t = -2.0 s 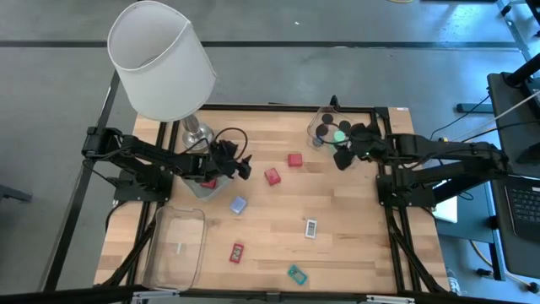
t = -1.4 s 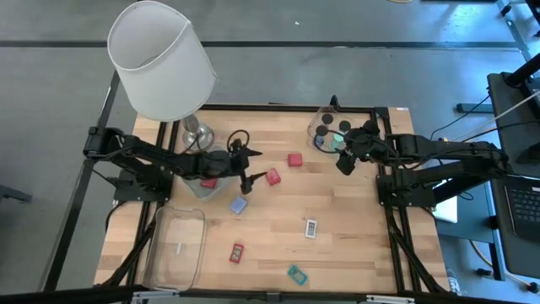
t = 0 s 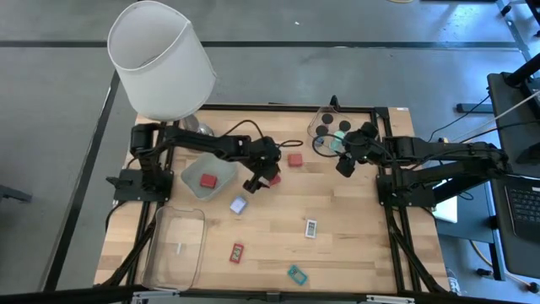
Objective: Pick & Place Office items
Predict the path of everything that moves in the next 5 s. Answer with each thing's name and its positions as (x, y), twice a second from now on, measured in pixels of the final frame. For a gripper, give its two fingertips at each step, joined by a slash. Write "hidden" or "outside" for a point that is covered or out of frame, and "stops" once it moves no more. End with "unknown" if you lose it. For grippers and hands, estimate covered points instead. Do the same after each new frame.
red sharpener: (273, 177) (273, 177) (271, 178) (270, 179) hidden hidden hidden hidden hidden (219, 169) (219, 169)
robot's left gripper: (279, 172)/(270, 187) (278, 172)/(268, 186) (273, 173)/(265, 186) (272, 175)/(269, 185) (256, 163)/(257, 174) (217, 160)/(223, 169) (220, 163)/(227, 171) (216, 162)/(224, 170) (222, 156)/(230, 167) (226, 149)/(233, 161) (225, 149)/(234, 161)
robot's right gripper: (336, 151)/(344, 138) (332, 149)/(340, 135) (332, 148)/(340, 134) (332, 148)/(340, 134) (332, 148)/(340, 134) (331, 147)/(340, 134) (330, 147)/(339, 133) (330, 147)/(339, 133) (327, 145)/(337, 132) (307, 158)/(312, 143) (292, 169)/(291, 155)

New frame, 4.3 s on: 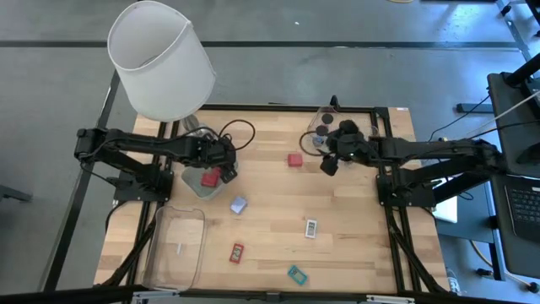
red sharpener: (294, 160) (294, 160) (294, 158) (294, 157) (291, 153) (275, 142) (264, 144) (262, 142) (261, 141) (260, 143) (249, 146)
robot's left gripper: (224, 152)/(232, 163) (225, 149)/(233, 160) (226, 149)/(234, 161) (226, 149)/(234, 161) (244, 149)/(253, 159) (252, 143)/(261, 150) (254, 139)/(263, 146) (256, 142)/(265, 149) (259, 144)/(263, 147) (260, 144)/(264, 147) (246, 146)/(250, 149)
robot's right gripper: (318, 149)/(326, 135) (293, 170)/(292, 154) (291, 165)/(292, 152) (291, 166)/(293, 154) (288, 158)/(291, 149) (273, 143)/(274, 132) (259, 150)/(260, 138) (256, 148)/(256, 136) (256, 149)/(257, 136) (263, 153)/(264, 135) (298, 163)/(299, 145)

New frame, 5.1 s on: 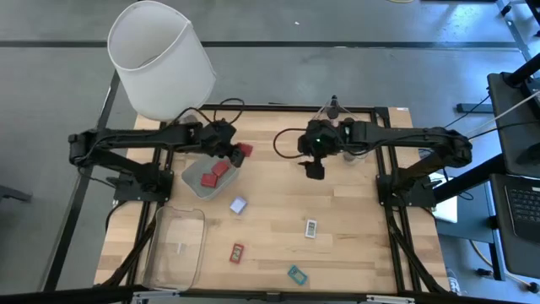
red sharpener: (245, 149) hidden hidden hidden hidden (225, 173) hidden hidden hidden hidden hidden
robot's left gripper: (240, 150)/(244, 153) (213, 173)/(217, 176) (210, 175)/(215, 178) (210, 175)/(214, 179) (209, 175)/(216, 180) (215, 165)/(222, 173) (240, 171)/(245, 179) (249, 188)/(255, 200) (241, 199)/(249, 209) (234, 196)/(243, 206) (233, 201)/(242, 210)
robot's right gripper: (299, 164)/(300, 145) (298, 164)/(298, 145) (297, 164)/(299, 146) (297, 164)/(299, 146) (297, 164)/(299, 146) (300, 165)/(303, 148) (301, 177)/(301, 159) (299, 177)/(299, 159) stops

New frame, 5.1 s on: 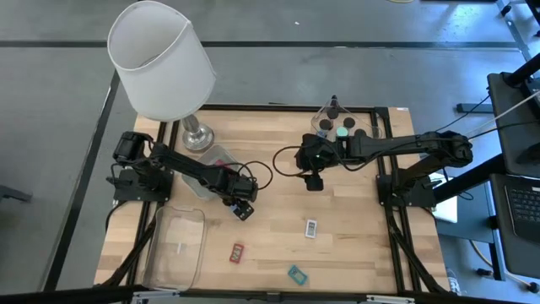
lavender sharpener: (237, 204) hidden hidden hidden hidden hidden (200, 183) hidden hidden hidden hidden
robot's left gripper: (234, 200)/(242, 210) (234, 201)/(241, 209) (241, 197)/(247, 205) (208, 163)/(216, 172) (198, 175)/(206, 182) (195, 178)/(203, 185) (195, 177)/(204, 186) (200, 175)/(210, 185) (217, 176)/(224, 187) (243, 208)/(239, 224) (247, 210)/(250, 223)

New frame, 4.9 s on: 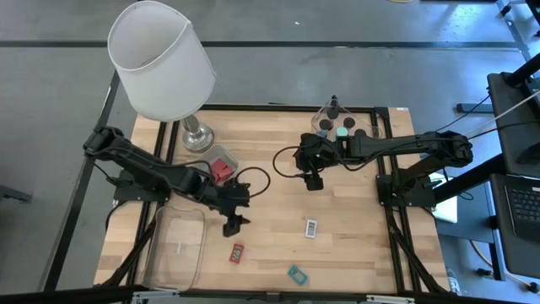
robot's left gripper: (249, 207)/(251, 221) (241, 223)/(249, 232) (240, 235)/(248, 244) (233, 243)/(242, 251) (232, 245)/(242, 252) (233, 246)/(242, 254) (234, 245)/(239, 252) (249, 226)/(254, 232) (225, 210)/(231, 217) (194, 230)/(202, 235) (178, 234)/(186, 238)

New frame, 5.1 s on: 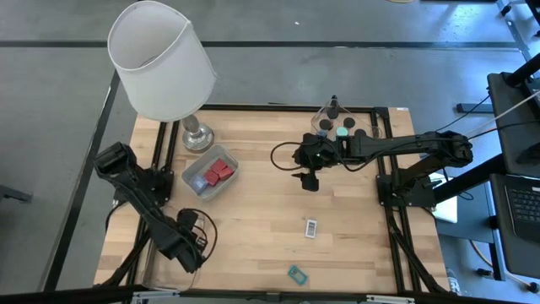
white eraser: (310, 229) (310, 229) (310, 229) (310, 229) (310, 229) (310, 229) (310, 228) (310, 228) hidden (277, 193) (271, 192)
robot's left gripper: (178, 233)/(186, 237) (180, 232)/(188, 237) (179, 232)/(189, 237) (176, 240)/(187, 245) (209, 230)/(217, 236) (228, 210)/(236, 218) (233, 204)/(241, 211) (235, 203)/(242, 211) (235, 202)/(243, 210) (247, 196)/(257, 204) (265, 186)/(274, 195)
robot's right gripper: (292, 175)/(293, 158) (292, 175)/(293, 158) (292, 175)/(293, 158) (294, 182)/(296, 165) (316, 211)/(314, 193) (320, 233)/(309, 216) (320, 239)/(307, 226) (315, 236)/(304, 223) (306, 226)/(304, 219) (284, 199)/(284, 191) (270, 193)/(271, 184)

